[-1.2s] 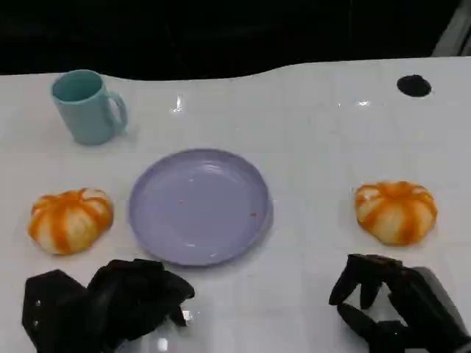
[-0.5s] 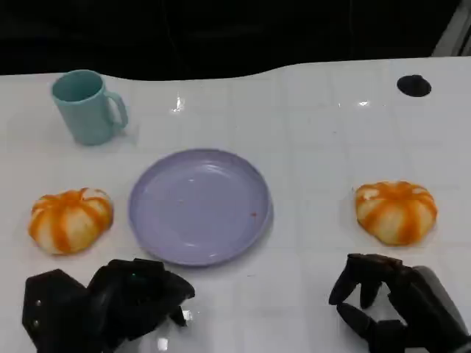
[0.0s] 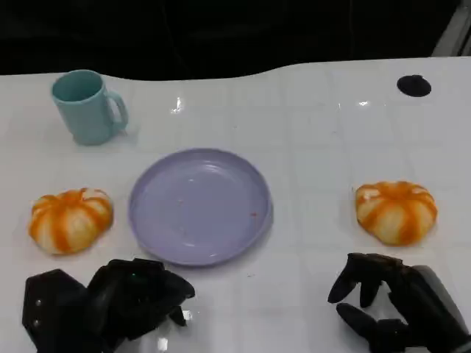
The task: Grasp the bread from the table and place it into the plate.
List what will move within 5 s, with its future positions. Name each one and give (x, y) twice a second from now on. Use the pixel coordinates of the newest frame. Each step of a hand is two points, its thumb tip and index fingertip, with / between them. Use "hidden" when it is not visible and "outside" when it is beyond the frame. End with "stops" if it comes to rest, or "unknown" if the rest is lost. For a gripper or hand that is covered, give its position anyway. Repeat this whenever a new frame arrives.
orange-striped bread roll: (396, 213) (396, 213) (396, 213) (396, 213) (396, 213) (396, 213) (396, 213) (394, 211) (383, 201) (356, 189) (293, 189)
right robot hand: (338, 305)/(330, 301) (338, 287)/(322, 254) (348, 273)/(334, 202) (362, 267)/(350, 181) (374, 261)/(359, 178) (385, 256)/(369, 174) (385, 253)/(367, 182) (379, 244)/(362, 196) (366, 231)/(353, 197) (341, 221)/(331, 190) (284, 224)/(271, 193)

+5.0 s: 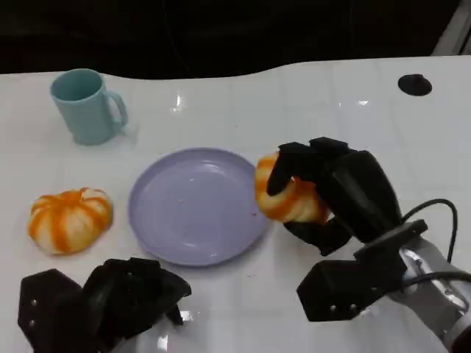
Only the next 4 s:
orange-striped bread roll: (293, 189) (249, 192) (222, 192) (208, 212) (208, 214) stops
left robot hand: (182, 324)/(191, 293) (185, 323)/(193, 295) (188, 326)/(196, 297) (190, 327)/(198, 298) (191, 328)/(199, 298) (192, 328)/(200, 297) (191, 329)/(199, 297) (189, 328)/(197, 296) (187, 328)/(195, 296)
right robot hand: (284, 224)/(271, 193) (243, 227)/(227, 196) (216, 222)/(196, 186) (209, 233)/(178, 176) (237, 248)/(207, 193) (264, 264)/(236, 209) (291, 276)/(266, 230) (316, 283)/(297, 258) (342, 290)/(329, 285)

